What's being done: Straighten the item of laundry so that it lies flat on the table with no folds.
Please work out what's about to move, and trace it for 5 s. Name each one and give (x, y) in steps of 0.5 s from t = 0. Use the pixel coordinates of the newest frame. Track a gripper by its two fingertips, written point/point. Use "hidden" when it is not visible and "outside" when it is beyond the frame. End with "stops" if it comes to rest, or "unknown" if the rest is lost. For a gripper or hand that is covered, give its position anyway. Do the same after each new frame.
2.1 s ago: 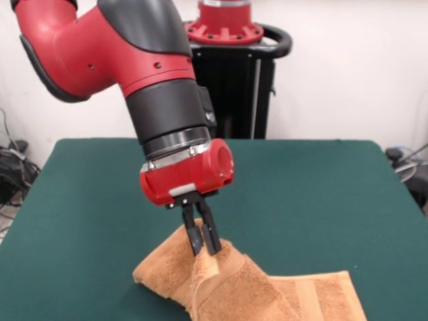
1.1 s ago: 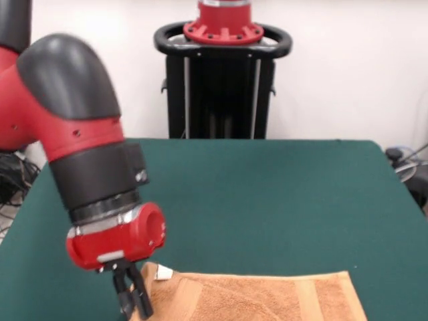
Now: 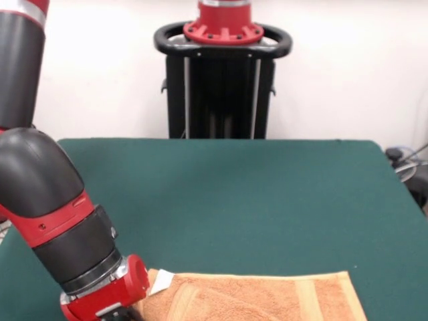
gripper: outside outside outside (153, 270)/(123, 285) (157, 208)/(122, 215) (242, 182)/(207, 186) (252, 198)/(220, 202) (243, 201)/(242, 201) (232, 193)/(232, 193) (235, 222)/(235, 222) (272, 242)/(272, 242)

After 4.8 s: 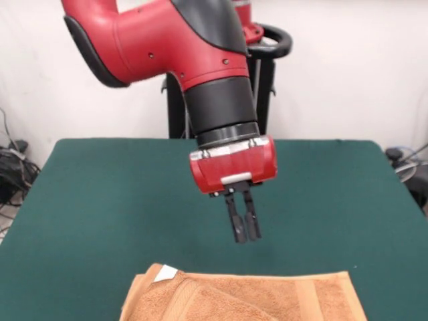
gripper: (251, 235)/(251, 235) (286, 247)/(286, 247) (310, 261)/(310, 261) (337, 265)/(337, 265) (336, 270)/(336, 270) (326, 270)/(326, 270) (319, 278)/(319, 278) (323, 289)/(323, 289) (323, 294)/(323, 294) (306, 269)/(306, 269) (247, 156)/(247, 156)

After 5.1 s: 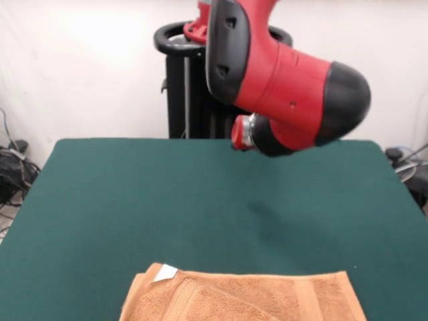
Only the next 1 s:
gripper: (242, 148)/(242, 148) (239, 172)/(239, 172) (222, 169)/(222, 169)

